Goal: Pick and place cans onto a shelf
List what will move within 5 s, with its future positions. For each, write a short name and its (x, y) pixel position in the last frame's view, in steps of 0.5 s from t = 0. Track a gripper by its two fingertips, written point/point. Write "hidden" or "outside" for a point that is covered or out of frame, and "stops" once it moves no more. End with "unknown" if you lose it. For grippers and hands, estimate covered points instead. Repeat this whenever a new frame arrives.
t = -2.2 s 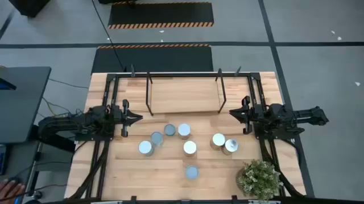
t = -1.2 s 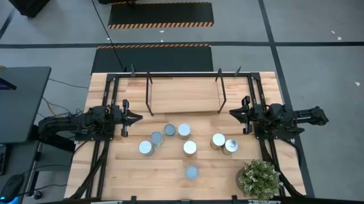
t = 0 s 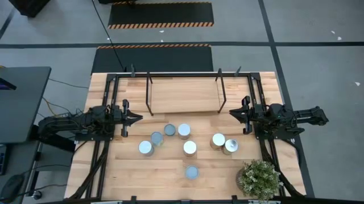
robot's left gripper: (143, 117)/(143, 118) (143, 117)/(143, 118) (141, 114)/(141, 115) (137, 110)/(137, 111) (137, 103)/(137, 108) (139, 104)/(139, 112) stops
robot's right gripper: (229, 112)/(229, 110) (229, 112)/(229, 110) (234, 107)/(234, 105) (233, 108)/(232, 106) (220, 111)/(220, 109) (209, 119)/(209, 113) (206, 130)/(209, 120) (206, 136)/(210, 126) (209, 140)/(214, 130) (212, 142)/(218, 131) (214, 145)/(220, 135)

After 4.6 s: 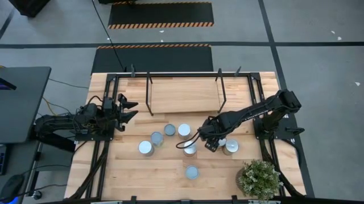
orange-labeled can: (220, 142) (221, 143) (221, 143) (221, 143) (221, 143) (221, 143) hidden (208, 84) stops
robot's left gripper: (138, 104)/(138, 111) (139, 104)/(138, 111) (139, 104)/(139, 111) (139, 104)/(139, 111) (139, 104)/(139, 111) (139, 103)/(139, 110) (139, 102)/(140, 109) (138, 99)/(140, 106) (136, 96)/(138, 103) stops
robot's right gripper: (213, 143)/(219, 133) (214, 145)/(218, 135) (212, 145)/(217, 132) (215, 147)/(221, 133) (218, 148)/(223, 135) (216, 145)/(218, 133) (205, 110)/(206, 98) (206, 93)/(206, 82) (208, 88)/(209, 77) (211, 89)/(211, 76) (198, 92)/(201, 77)

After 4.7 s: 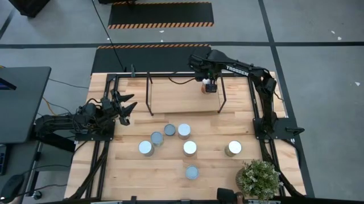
gray-labeled can: (184, 131) (184, 131) (184, 131) (184, 131) (184, 128) (184, 126) (184, 125) (184, 124) stops
robot's right gripper: (211, 86)/(212, 72) (184, 110)/(185, 95) (174, 130)/(176, 115) (176, 133)/(180, 120) (184, 134)/(189, 120) (186, 135)/(192, 121) (189, 135)/(193, 124) (190, 128)/(192, 119) (196, 127)/(194, 113) (172, 121)/(175, 107) (174, 119)/(181, 107)

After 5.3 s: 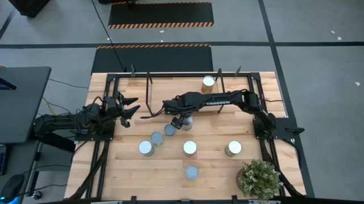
gray-labeled can: (187, 123) (192, 122) (192, 122) (191, 120) hidden hidden (210, 100) stops
robot's right gripper: (178, 120)/(186, 108) (185, 123)/(193, 112) (189, 129)/(195, 117) (191, 127)/(194, 117) (200, 116)/(199, 104) (208, 108)/(207, 96) (210, 107)/(210, 94) (212, 106)/(212, 92) (209, 102)/(210, 88) (203, 104)/(203, 89) (206, 102)/(205, 88)

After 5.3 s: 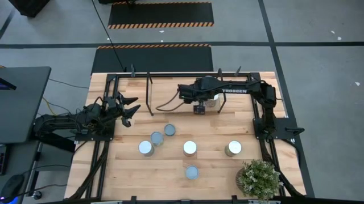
orange-labeled can: (190, 149) (190, 149) (190, 149) (191, 148) (194, 146) (193, 142) (191, 125) (189, 109) (187, 100) stops
robot's right gripper: (198, 106)/(199, 91) (181, 128)/(182, 113) (175, 145)/(178, 129) (181, 150)/(185, 136) (191, 153)/(195, 139) (194, 150)/(196, 138) (193, 136)/(194, 124) (188, 115)/(188, 104) (186, 106)/(186, 96) (186, 108)/(187, 96) (183, 104)/(186, 91)

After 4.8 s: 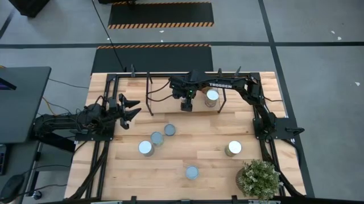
green-labeled can: (233, 148) (233, 148) (233, 148) (233, 148) (233, 148) (234, 149) (233, 149) hidden (201, 114) (199, 108) (199, 103)
robot's right gripper: (185, 106)/(187, 93) (181, 102)/(184, 88) (191, 130)/(191, 114) (202, 143)/(203, 128) (221, 153)/(221, 138) (230, 155)/(228, 140) (236, 154)/(234, 140) (221, 139)/(221, 127) (204, 121)/(204, 109) (199, 112)/(199, 101) (199, 108)/(198, 96)

